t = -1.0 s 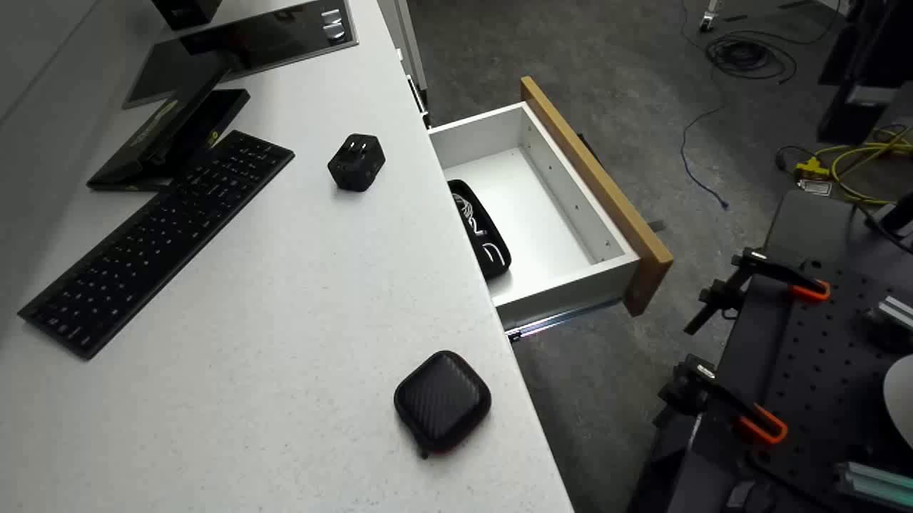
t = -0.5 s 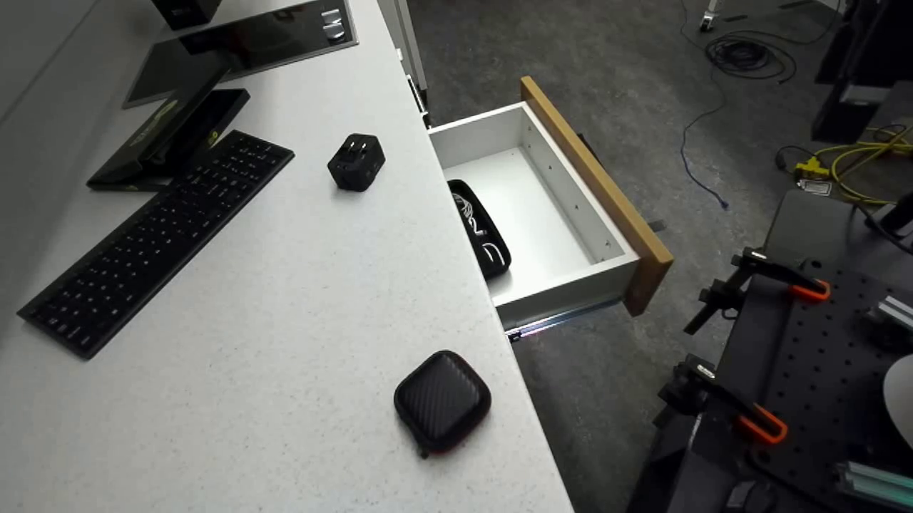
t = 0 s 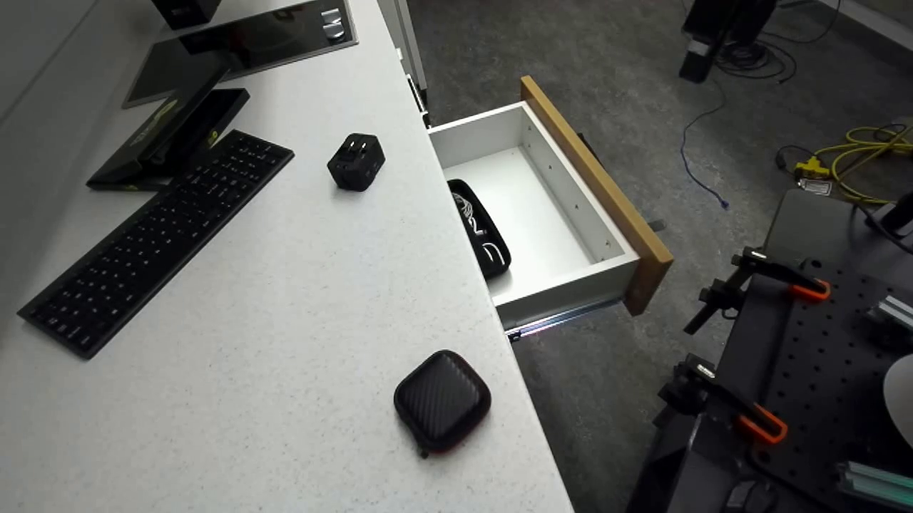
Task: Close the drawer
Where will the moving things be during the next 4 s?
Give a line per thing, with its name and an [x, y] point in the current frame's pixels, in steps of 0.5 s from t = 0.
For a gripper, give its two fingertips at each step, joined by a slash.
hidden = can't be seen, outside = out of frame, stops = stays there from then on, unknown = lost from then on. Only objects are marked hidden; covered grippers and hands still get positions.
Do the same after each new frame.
white drawer with wooden front: [542, 211] [542, 211] [542, 211] [542, 211] [539, 212] [515, 219] [487, 227] [471, 232] [461, 235]
black robot gripper: [690, 80]/[739, 51] [673, 80]/[729, 54] [652, 90]/[713, 66] [630, 117]/[688, 99] [596, 143]/[646, 138] [558, 157]/[605, 155] [533, 164]/[582, 159] [519, 169]/[569, 162] [511, 172]/[561, 164]

